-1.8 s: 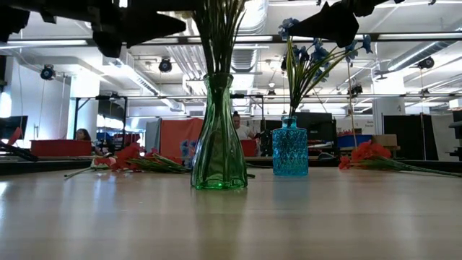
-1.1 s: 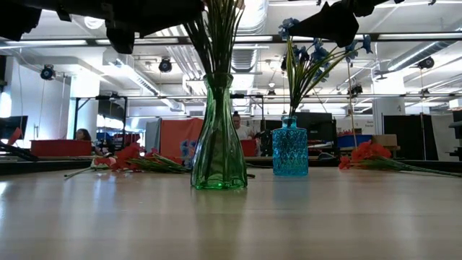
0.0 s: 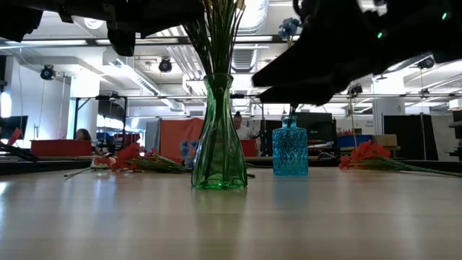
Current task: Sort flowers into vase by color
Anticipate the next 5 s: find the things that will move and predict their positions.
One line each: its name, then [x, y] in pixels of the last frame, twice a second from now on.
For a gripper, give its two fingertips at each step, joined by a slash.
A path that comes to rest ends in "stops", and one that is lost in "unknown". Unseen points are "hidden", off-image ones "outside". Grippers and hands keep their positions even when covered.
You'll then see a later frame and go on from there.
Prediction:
yellow flower bunch: [214, 45] [214, 47] [214, 49] [213, 52] [212, 55] stops
robot's left gripper: [202, 11]/[203, 10] [202, 12]/[203, 12] [206, 15]/[206, 14] [209, 31]/[209, 30] [214, 50]/[215, 49] [210, 55]/[213, 50] [190, 42]/[197, 29] [177, 61]/[185, 49] [152, 67]/[151, 51] [91, 92]/[82, 74] [85, 108]/[88, 104]
robot's right gripper: [257, 83]/[262, 98] [213, 109]/[223, 117] [214, 116]/[217, 119] [214, 119]/[217, 122] [214, 120]/[217, 123] [214, 120]/[218, 123] [214, 119]/[218, 123] [214, 112]/[222, 121] [259, 110]/[261, 118] [368, 98]/[374, 115] [436, 121]/[460, 118]

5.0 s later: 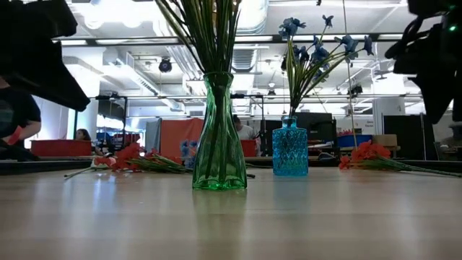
red flower bunch: [388, 160] [388, 160] [388, 160] [388, 160] [380, 161] [380, 161] [391, 160] [401, 159] [401, 162] [400, 164] hidden
robot's right gripper: [436, 121]/[460, 118] [411, 134]/[431, 131] [408, 144]/[431, 140] [424, 161]/[451, 159] [435, 176]/[447, 175] [448, 163]/[448, 163] outside outside outside [428, 177]/[461, 184] [431, 160]/[432, 160]

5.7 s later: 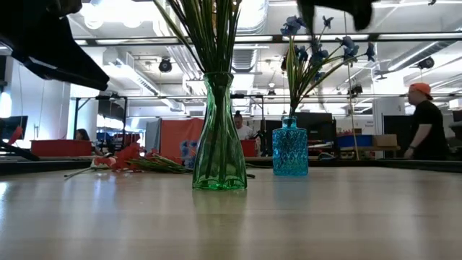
red flower bunch: hidden hidden [305, 35] [305, 40] [305, 52] [304, 58] [302, 60] [300, 62] [300, 64] [300, 67] [299, 69]
robot's right gripper: outside/[302, 0] [297, 1]/[297, 2] [297, 25]/[297, 25] [297, 31]/[298, 32] [295, 41]/[299, 49] [296, 48]/[304, 62] [300, 51]/[312, 64] [291, 58]/[305, 68] [291, 36]/[303, 50] [287, 37]/[300, 50] [290, 45]/[295, 50]

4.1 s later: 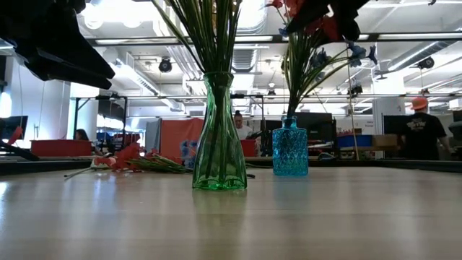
robot's left gripper: [111, 85]/[115, 76] [111, 85]/[115, 76] [112, 84]/[115, 76] [112, 84]/[115, 76] [111, 85]/[115, 76] [112, 85]/[116, 75] [125, 90]/[130, 85] [131, 115]/[128, 122] [116, 107]/[115, 113] [147, 107]/[146, 113] [174, 135]/[171, 138]
robot's right gripper: [289, 33]/[302, 47] [288, 39]/[298, 50] [290, 46]/[294, 50] [285, 62]/[288, 64] [284, 55]/[291, 61] [292, 23]/[303, 41] outside/[311, 12] outside outside outside outside

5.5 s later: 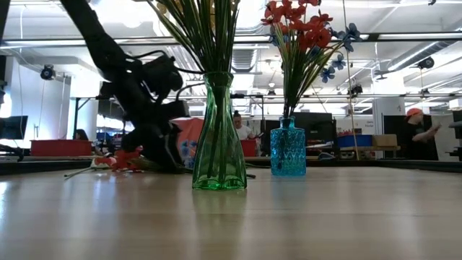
red flower bunch: [154, 162] [136, 153] [127, 97] [121, 29] hidden hidden hidden hidden hidden [359, 1] hidden
robot's left gripper: [181, 171]/[176, 176] [173, 161]/[173, 161] [162, 89]/[162, 89] [160, 4]/[160, 4] outside outside outside outside outside outside outside

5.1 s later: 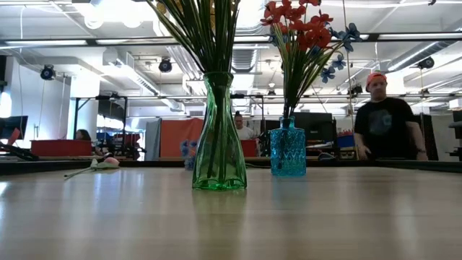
red flower bunch: hidden hidden [336, 2] [327, 3] [326, 4] [325, 4] [324, 5] [323, 7] [322, 9] [321, 10] [317, 9]
robot's left gripper: outside outside outside outside [174, 41]/[176, 36] [192, 65]/[189, 58] [213, 92]/[215, 81] [226, 102]/[225, 96] [248, 118]/[249, 112] [261, 127]/[261, 122] [271, 139]/[271, 134]
robot's right gripper: outside outside outside outside outside [313, 6]/[313, 6] [313, 14]/[313, 14] [312, 20]/[312, 20] [308, 26]/[308, 26] [308, 27]/[308, 27] [304, 24]/[304, 24]

